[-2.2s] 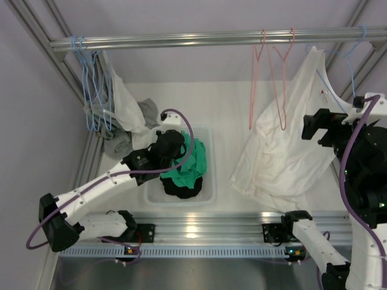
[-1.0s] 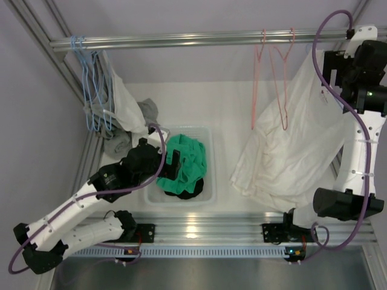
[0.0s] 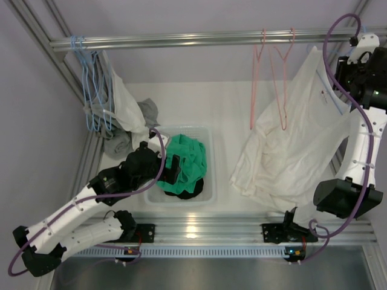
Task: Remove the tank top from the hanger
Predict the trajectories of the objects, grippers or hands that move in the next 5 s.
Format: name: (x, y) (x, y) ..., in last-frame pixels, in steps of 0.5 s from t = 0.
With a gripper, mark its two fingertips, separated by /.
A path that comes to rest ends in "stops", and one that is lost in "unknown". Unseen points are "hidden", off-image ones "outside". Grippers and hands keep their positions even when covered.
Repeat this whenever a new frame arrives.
white tank top: (293, 144) (294, 143) (293, 144) (292, 144) (288, 142) (287, 143) (290, 144) (289, 140) (287, 132) (292, 137) (293, 154)
blue wire hanger: (339, 74) (341, 74) (340, 74) (335, 75) (330, 75) (322, 78) (334, 76) (336, 71) (332, 66) (340, 71) (336, 105)
robot's left gripper: (160, 159)/(180, 168) (159, 159)/(180, 168) (159, 159)/(179, 168) (159, 159)/(180, 168) (159, 159)/(180, 168) (160, 159)/(180, 168) (160, 159)/(181, 168) (159, 158)/(180, 167) (158, 157)/(179, 166) (158, 157)/(179, 166) (169, 148)/(189, 158)
robot's right gripper: (333, 77)/(342, 77) (340, 69)/(355, 67) (337, 78)/(346, 77) (335, 83)/(335, 83) (331, 79)/(331, 79) (335, 80)/(335, 80) (338, 83)/(338, 83) (341, 73)/(341, 73) (336, 68)/(336, 68) (346, 69)/(346, 69) (338, 108)/(338, 108)

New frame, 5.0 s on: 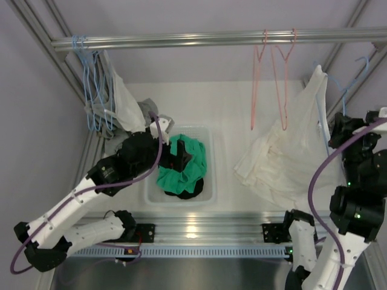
white tank top: (293, 155) (289, 173) (286, 182) (277, 172) (258, 165) (248, 157) (249, 166) (256, 176) (254, 177) (260, 186) (266, 190)
blue wire hanger: (336, 108) (318, 132) (310, 147) (296, 139) (282, 138) (270, 141) (267, 144) (269, 151) (267, 141) (269, 116) (271, 103)
robot's left gripper: (172, 146)/(192, 156) (254, 112)/(271, 137) (274, 109)/(282, 120) (261, 103)/(261, 103) (218, 80)/(218, 80) (212, 67)/(212, 67) (218, 89)/(218, 89) (218, 113)/(218, 113) (217, 112)/(217, 112) (246, 138)/(246, 138) (263, 185)/(263, 185)
robot's right gripper: (338, 112)/(338, 112) (330, 148)/(330, 148) (315, 167)/(315, 167) (311, 158)/(311, 158) (299, 156)/(299, 156) (287, 167)/(287, 167) (286, 167)/(286, 167) (290, 159)/(290, 159) (290, 153)/(290, 153) (289, 125)/(289, 125) (277, 116)/(277, 116)

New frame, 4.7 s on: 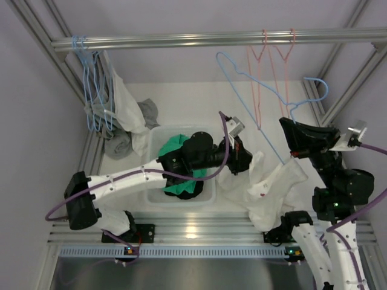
white tank top: (263, 190) (268, 190) (272, 184) (268, 186) (264, 190) stops
blue wire hanger: (270, 106) (273, 101) (289, 77) (283, 83) (266, 89) (303, 98) (345, 109) (338, 112) (334, 86) (334, 71) (321, 72)
robot's left gripper: (261, 162)/(261, 162) (263, 177)/(263, 177) (251, 184)/(251, 184) (243, 194)/(243, 194) (252, 170)/(252, 170) (232, 171)/(246, 176) (219, 168)/(239, 178) (219, 146)/(241, 158) (194, 145)/(217, 154) (200, 148)/(221, 160) (207, 151)/(228, 164)
robot's right gripper: (282, 118)/(282, 118) (279, 119)/(279, 119) (301, 101)/(301, 101) (289, 100)/(289, 100) (270, 112)/(270, 112) (303, 91)/(303, 91) (362, 117)/(362, 117) (323, 97)/(323, 97) (331, 80)/(331, 80) (334, 66)/(334, 66) (323, 66)/(323, 66)

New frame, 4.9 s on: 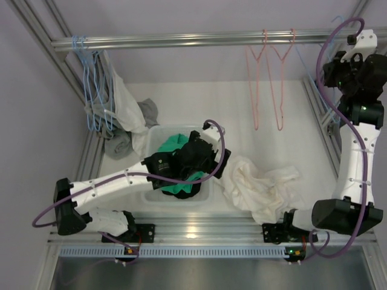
white tank top: (261, 190) (261, 190) (262, 190) (266, 191) (271, 189) (256, 182) (220, 138) (184, 130) (181, 152) (180, 161) (180, 164)
blue wire hanger: (322, 71) (319, 77) (320, 76) (315, 76) (318, 76) (318, 76) (315, 76) (320, 76) (319, 76) (316, 76) (319, 76)
robot's left gripper: (206, 150)/(226, 163) (213, 155)/(232, 169) (229, 163)/(246, 177) (245, 181)/(259, 195) (258, 187)/(259, 188) (245, 167)/(247, 169) (211, 130)/(214, 131) (171, 119)/(174, 120) (173, 164)/(175, 164) (173, 170)/(180, 169) (162, 152)/(185, 150)
robot's right gripper: (324, 65)/(324, 65) (322, 74)/(322, 74) (328, 89)/(360, 96) (325, 114)/(359, 118) (320, 124)/(357, 124) (326, 124)/(365, 126) (333, 125)/(373, 128) (332, 125)/(371, 127) (326, 126)/(365, 125) (321, 123)/(358, 120) (307, 99)/(337, 98)

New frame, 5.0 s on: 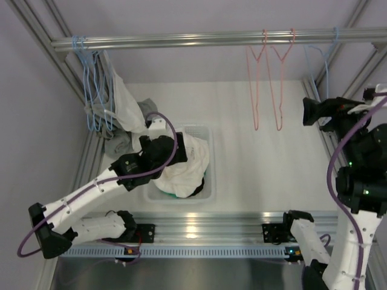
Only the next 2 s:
robot's left gripper: (161, 149)/(184, 147) (119, 117)/(143, 109) (90, 147)/(116, 139) (100, 155)/(124, 148) (105, 155)/(128, 148)
robot's right gripper: (305, 98)/(335, 96) (290, 108)/(320, 106) (314, 137)/(346, 139) (310, 142)/(341, 146) (304, 140)/(334, 144)

